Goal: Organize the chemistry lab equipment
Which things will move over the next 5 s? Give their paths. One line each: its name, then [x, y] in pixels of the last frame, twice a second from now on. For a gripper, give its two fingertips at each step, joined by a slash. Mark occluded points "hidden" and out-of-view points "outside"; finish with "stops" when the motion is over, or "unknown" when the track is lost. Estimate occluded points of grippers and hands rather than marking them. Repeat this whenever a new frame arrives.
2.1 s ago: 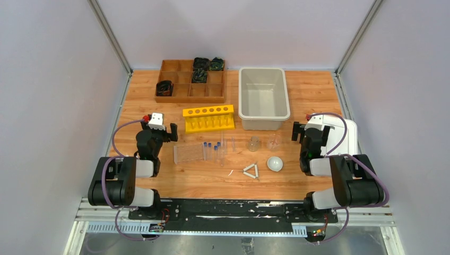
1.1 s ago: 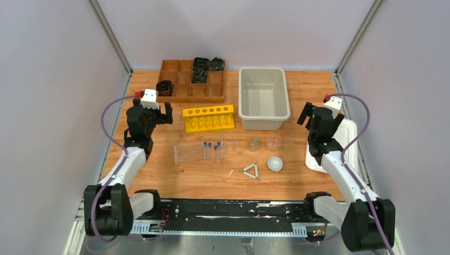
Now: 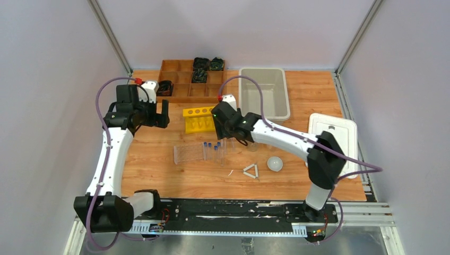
clear glass test tube: [223, 147] [223, 147] [223, 147] [223, 148] [216, 144] [202, 129] [190, 120] [186, 119] stops
robot's left gripper: [149, 117]/[169, 120] [149, 116]/[169, 119] [150, 116]/[170, 120] [152, 116]/[171, 121] [153, 112]/[173, 118] [168, 119]/[183, 126] [179, 126]/[188, 130] [185, 125]/[190, 127] [186, 125]/[188, 126] [186, 126]/[188, 128] [186, 128]/[188, 130]
robot's right gripper: [221, 132]/[234, 129] [219, 136]/[228, 133] [219, 136]/[226, 134] [219, 134]/[222, 134] [215, 131]/[218, 131] [195, 106]/[198, 106] [184, 99]/[188, 98] [182, 99]/[186, 99] [178, 98]/[188, 98] [178, 112]/[193, 109] [181, 110]/[184, 109]

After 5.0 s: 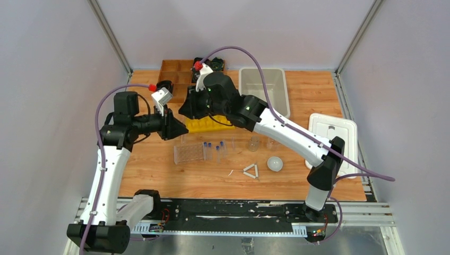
clear glass test tube: [183, 120] [207, 102] [211, 98] [211, 101] [211, 104] [211, 105] stops
robot's left gripper: [186, 127]/[188, 130] [171, 121]/[187, 127] [170, 120]/[186, 123] [169, 120]/[186, 123] [168, 119]/[185, 123] [168, 119]/[185, 122] [165, 118]/[182, 121] [163, 118]/[181, 120] stops
robot's right gripper: [181, 110]/[184, 109] [205, 89]/[208, 88] [207, 81]/[210, 79] [206, 88]/[209, 86] [207, 92]/[210, 91] [207, 96]/[210, 95] [207, 101]/[210, 100] [206, 104]/[213, 100] [212, 93]/[220, 91] [226, 136]/[231, 135] [230, 142]/[237, 141]

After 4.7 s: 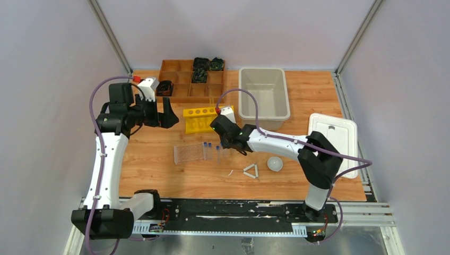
clear glass test tube: hidden hidden hidden [225, 134] [195, 119] [184, 117] [179, 118] [177, 117] [179, 121] [180, 122] [185, 118]
robot's left gripper: [160, 116]/[178, 119] [161, 117]/[179, 120] [161, 116]/[179, 120] [165, 116]/[181, 122] [178, 122]/[187, 129] [182, 123]/[188, 129] [185, 127]/[187, 128] [185, 128]/[186, 129] [182, 127]/[184, 129] [181, 127]/[183, 129] [173, 121]/[186, 131]
robot's right gripper: [226, 141]/[231, 139] [230, 142]/[235, 141] [231, 142]/[231, 142] [223, 128]/[223, 128] [195, 115]/[195, 115] [180, 119]/[180, 119] [179, 118]/[179, 118] [174, 115]/[187, 111] [172, 111]/[184, 108] [173, 112]/[177, 111] [183, 106]/[184, 106]

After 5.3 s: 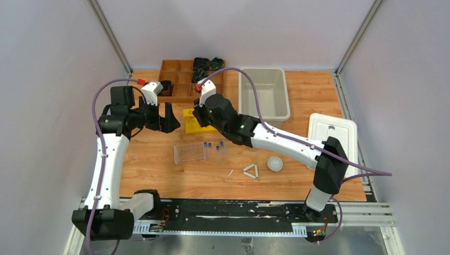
robot's right gripper: [194, 111]/[195, 111] [189, 112]/[190, 111] [192, 107]/[193, 106] [193, 108]/[194, 108] [193, 109]/[194, 108] [194, 112]/[195, 111] [194, 114]/[195, 114] [196, 120]/[197, 119] [196, 112]/[197, 111] [194, 115]/[199, 112] [201, 116]/[207, 113]

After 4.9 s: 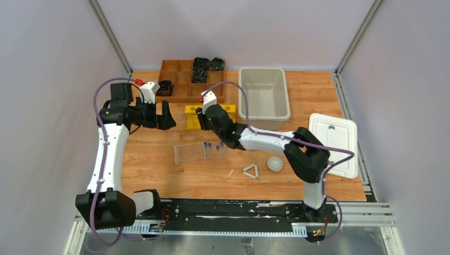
robot's left gripper: [158, 120]/[176, 123] [158, 121]/[175, 123] [158, 122]/[175, 124] [157, 121]/[175, 125] [160, 120]/[177, 125] [171, 120]/[182, 127] [176, 122]/[182, 126] [179, 124]/[181, 125] [178, 127]/[179, 128] stops
robot's right gripper: [199, 117]/[204, 114] [224, 140]/[227, 139] [226, 145]/[228, 144] [227, 144]/[227, 144] [214, 120]/[214, 120] [183, 113]/[183, 113] [176, 114]/[176, 114] [175, 114]/[175, 114] [171, 105]/[180, 104] [171, 113]/[179, 110] [170, 114]/[173, 113]

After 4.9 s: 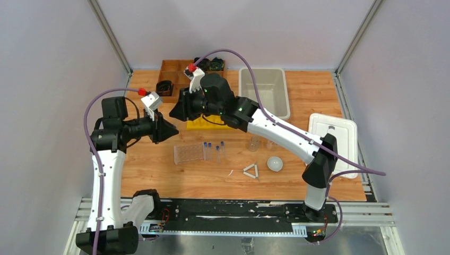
robot's left gripper: [177, 129]/[179, 130] [176, 129]/[178, 131] [176, 128]/[178, 131] [169, 124]/[182, 135] [164, 124]/[179, 131] [161, 124]/[177, 131] stops
robot's right gripper: [170, 114]/[174, 113] [170, 117]/[176, 114] [172, 117]/[173, 117] [203, 109]/[204, 108] [221, 104]/[222, 103] [217, 107]/[218, 107] [218, 107]/[219, 106] [218, 108]/[219, 108] [218, 111]/[219, 111] [218, 115]/[219, 114] [218, 115]/[221, 113]

